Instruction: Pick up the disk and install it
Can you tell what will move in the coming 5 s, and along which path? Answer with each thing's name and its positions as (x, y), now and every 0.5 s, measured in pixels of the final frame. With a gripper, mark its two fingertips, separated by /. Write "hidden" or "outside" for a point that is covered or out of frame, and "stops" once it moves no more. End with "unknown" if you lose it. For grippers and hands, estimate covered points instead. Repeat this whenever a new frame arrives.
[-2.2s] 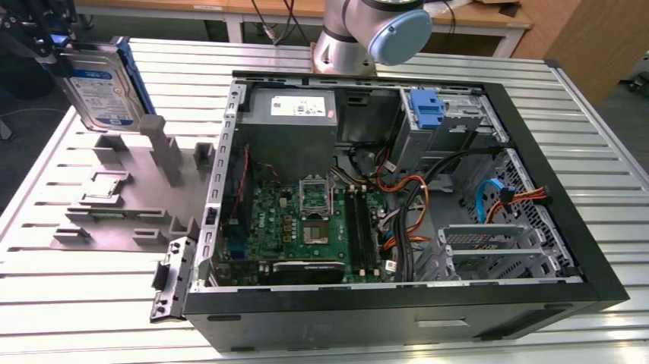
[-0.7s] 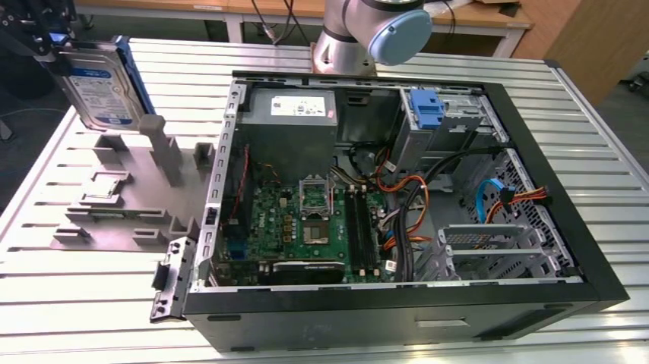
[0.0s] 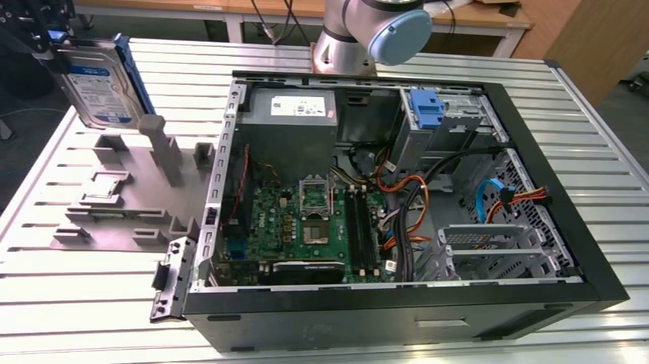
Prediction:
gripper: (64, 73)/(74, 61) (63, 72)/(74, 60) (63, 72)/(74, 60) (64, 72)/(74, 60) (63, 71)/(74, 59) (62, 69)/(72, 57) (60, 67)/(71, 55) (59, 65)/(70, 53) (58, 63)/(69, 51) stops

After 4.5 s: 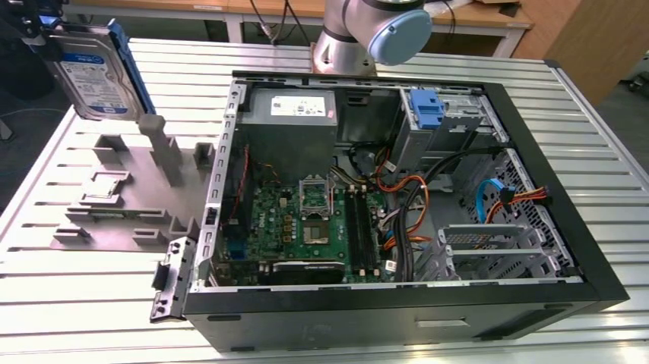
hard disk in blue caddy: (100, 75) (100, 73) (99, 71) (98, 69) (97, 67) (97, 65) (96, 63) (95, 62) stops
gripper: (57, 61)/(68, 49) (55, 59)/(67, 47) (54, 57)/(65, 45) (53, 54)/(64, 43) (51, 52)/(63, 40) (50, 50)/(61, 38) (48, 48)/(60, 36) (47, 46)/(59, 34) (45, 43)/(58, 32) stops

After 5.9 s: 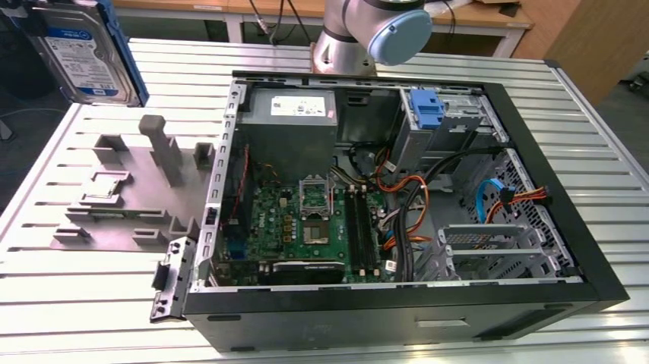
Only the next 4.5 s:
hard disk in blue caddy: (92, 56) (92, 54) (91, 53) (90, 52) (89, 51) (88, 48) (87, 45) (85, 41) (83, 38) (82, 35)
gripper: (41, 36)/(53, 24) (41, 36)/(54, 24) (41, 35)/(53, 23) (39, 32)/(52, 21) (37, 29)/(50, 18) (35, 25)/(48, 14) (32, 21)/(46, 10) (30, 17)/(43, 6) (27, 13)/(41, 2) (24, 8)/outside

